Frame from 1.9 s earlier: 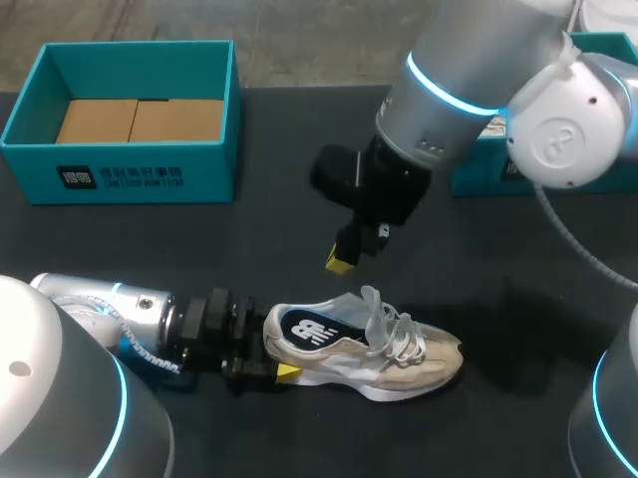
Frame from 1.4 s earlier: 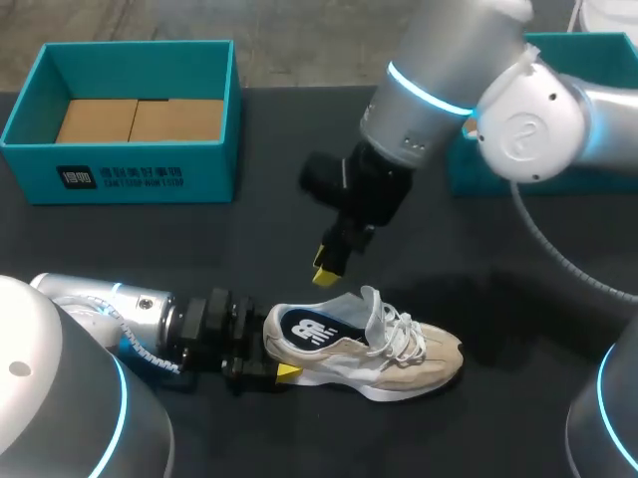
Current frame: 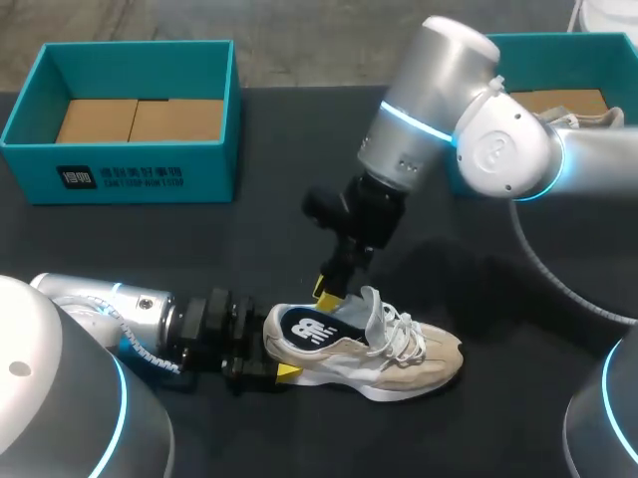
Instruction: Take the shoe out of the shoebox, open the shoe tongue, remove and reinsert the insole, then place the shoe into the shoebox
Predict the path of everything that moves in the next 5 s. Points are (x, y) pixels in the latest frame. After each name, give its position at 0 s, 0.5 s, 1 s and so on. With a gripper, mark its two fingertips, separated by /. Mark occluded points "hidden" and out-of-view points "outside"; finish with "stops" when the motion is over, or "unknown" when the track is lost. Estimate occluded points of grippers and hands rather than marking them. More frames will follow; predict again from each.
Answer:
robot's right gripper: (322, 311)/(320, 300) (318, 307)/(316, 298) (321, 313)/(318, 304) (321, 316)/(317, 309) (320, 317)/(319, 316) (320, 312)/(319, 312) (326, 319)/(323, 314) (325, 325)/(321, 317) (317, 322)/(317, 322) (310, 317)/(309, 316) (313, 325)/(305, 318)

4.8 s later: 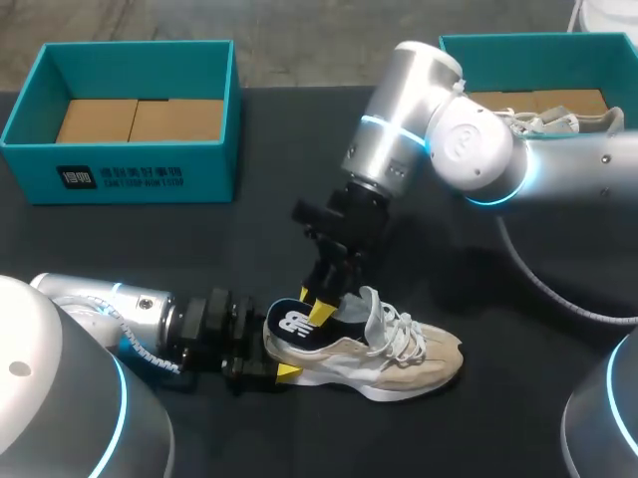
black insole with white logo: (356, 344) (356, 344) (357, 344) (353, 343) (342, 329) (329, 309) (323, 296) (315, 270) (314, 236) (326, 210) (331, 170)
robot's right gripper: (313, 324)/(305, 315) (315, 331)/(309, 325) (317, 339)/(313, 333) (311, 337)/(310, 336) (301, 316)/(301, 315) (297, 285)/(296, 284) (301, 286)/(301, 285) (283, 242)/(282, 242) (291, 205)/(290, 204) (297, 205)/(296, 204) (303, 144)/(303, 143)

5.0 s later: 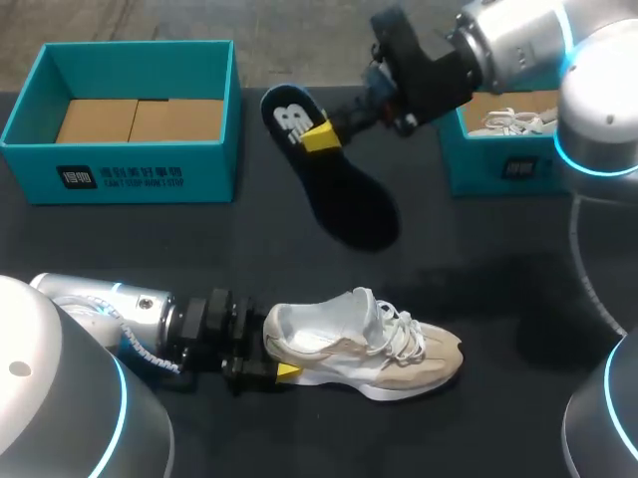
black insole with white logo: (331, 170) (377, 145) (400, 141) (421, 132) (450, 132) (463, 132) (472, 138) (474, 153) stops
robot's right gripper: (303, 144)/(303, 143) (353, 109)/(352, 108) (373, 111)/(374, 110) (416, 87)/(416, 86) (445, 87)/(444, 86) (464, 89)/(463, 88) (464, 91)/(463, 91) (468, 105)/(467, 104) stops

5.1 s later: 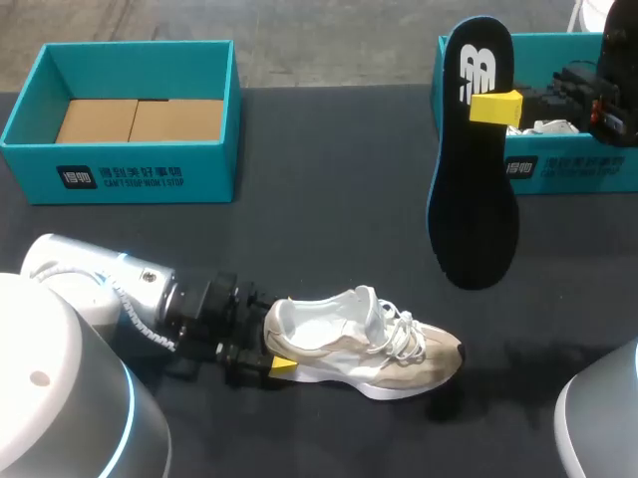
robot's left gripper: (304, 319)/(295, 364) (305, 320)/(295, 365) (299, 321)/(287, 367) (291, 318)/(277, 365) (290, 318)/(276, 365) (287, 318)/(271, 364) (279, 316)/(266, 360) (276, 312)/(262, 357) (274, 312)/(260, 357) (278, 317)/(266, 364) (292, 301)/(280, 348)

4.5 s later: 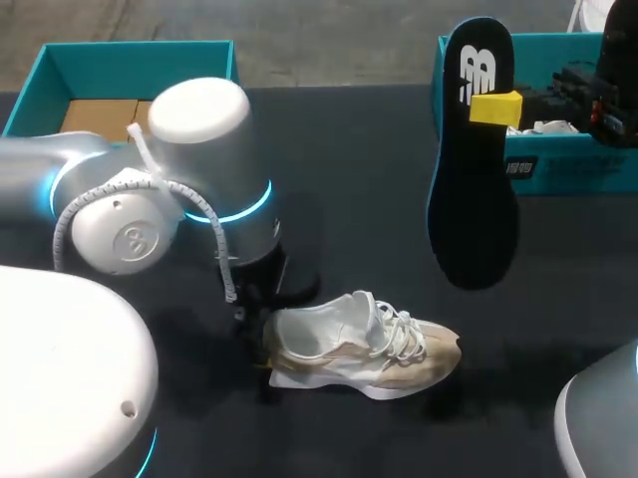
beige and white sneaker: (362, 349) (362, 349) (362, 349) (362, 349) (362, 348) (361, 346) (352, 342) (331, 335) (313, 332) (307, 340) (304, 349)
robot's left gripper: (278, 317)/(266, 364) (292, 301)/(280, 348) (313, 282)/(304, 329) (341, 295)/(337, 328) (345, 309)/(344, 327) (342, 321)/(341, 323) (339, 317)/(338, 319) (323, 306)/(322, 308) (312, 293)/(309, 295) (315, 307)/(312, 307) (317, 311)/(314, 311)

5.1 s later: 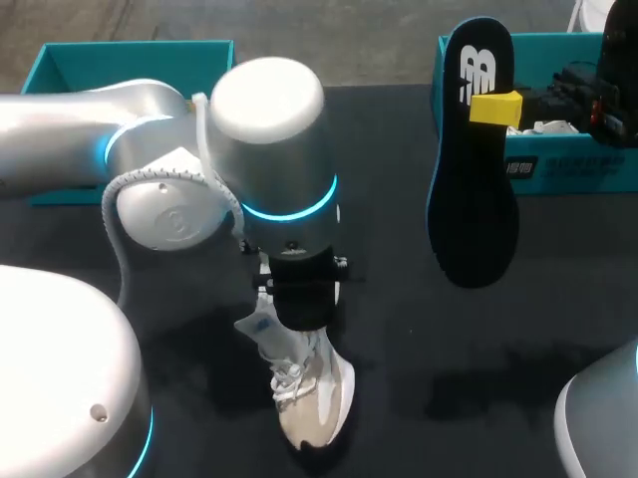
beige and white sneaker: (304, 351) (312, 355) (321, 360) (329, 363) (333, 363) stops
robot's left gripper: (317, 316)/(315, 316) (332, 324)/(329, 324) (335, 331)/(332, 331) (341, 336)/(338, 336) (357, 339)/(350, 340) (382, 320)/(340, 329) (389, 286)/(336, 305) (377, 247)/(330, 273) (356, 235)/(317, 265) (347, 206)/(319, 240) (323, 182)/(308, 216)

